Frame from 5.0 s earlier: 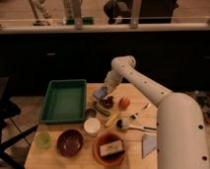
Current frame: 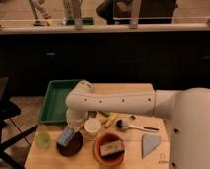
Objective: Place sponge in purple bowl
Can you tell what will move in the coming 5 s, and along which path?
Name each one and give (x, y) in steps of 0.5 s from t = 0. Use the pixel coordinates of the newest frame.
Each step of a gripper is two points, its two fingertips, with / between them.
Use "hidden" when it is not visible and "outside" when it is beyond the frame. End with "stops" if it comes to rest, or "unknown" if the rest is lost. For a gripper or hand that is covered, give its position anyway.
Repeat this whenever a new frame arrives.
blue sponge: (66, 137) (66, 137) (66, 138) (66, 138) (66, 139) (66, 139) (66, 140) stops
robot's right gripper: (73, 130)/(72, 129) (75, 133)/(69, 129) (75, 134)/(68, 130) (74, 135)/(68, 131) (74, 136)/(68, 132) (74, 136)/(68, 132) (74, 137)/(68, 133) (74, 137)/(69, 133) stops

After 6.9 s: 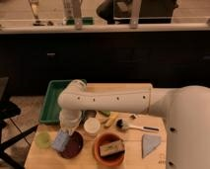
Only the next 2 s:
blue sponge: (61, 141) (61, 140) (62, 140) (63, 140) (70, 144)
robot's right gripper: (67, 133)/(66, 133) (67, 133)/(66, 132) (73, 135)/(65, 131) (80, 139)/(59, 126) (80, 139)/(59, 125)

